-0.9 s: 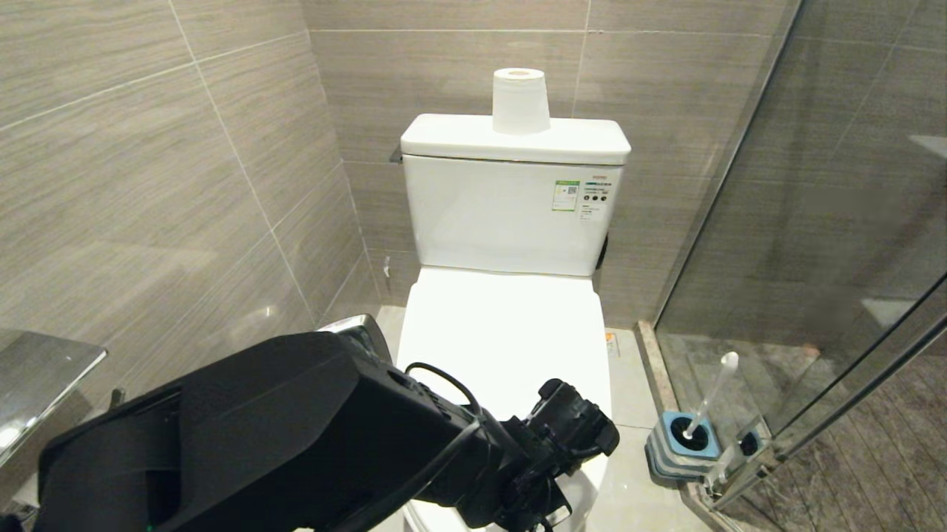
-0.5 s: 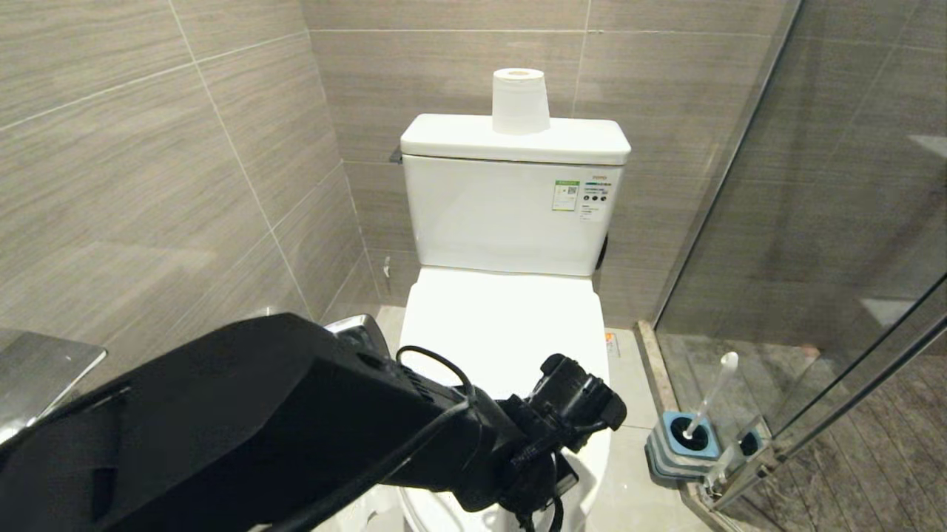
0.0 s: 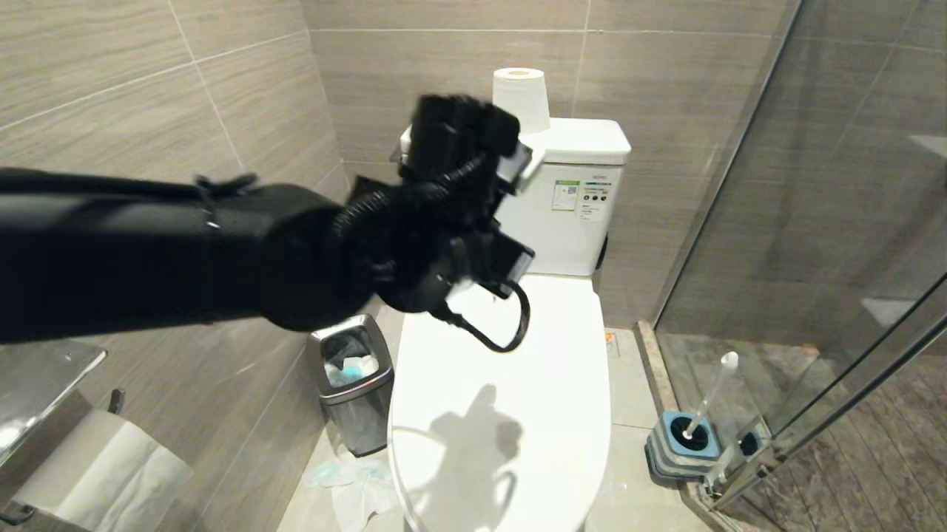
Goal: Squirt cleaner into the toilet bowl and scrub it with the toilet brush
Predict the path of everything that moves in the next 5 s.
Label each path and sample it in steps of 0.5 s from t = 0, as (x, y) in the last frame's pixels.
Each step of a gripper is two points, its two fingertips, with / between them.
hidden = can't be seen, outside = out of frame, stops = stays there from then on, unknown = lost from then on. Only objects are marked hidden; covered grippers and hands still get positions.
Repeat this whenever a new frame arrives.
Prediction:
robot's left gripper: (490, 233)/(492, 234) (238, 72)/(241, 73) outside outside outside outside outside outside outside outside outside

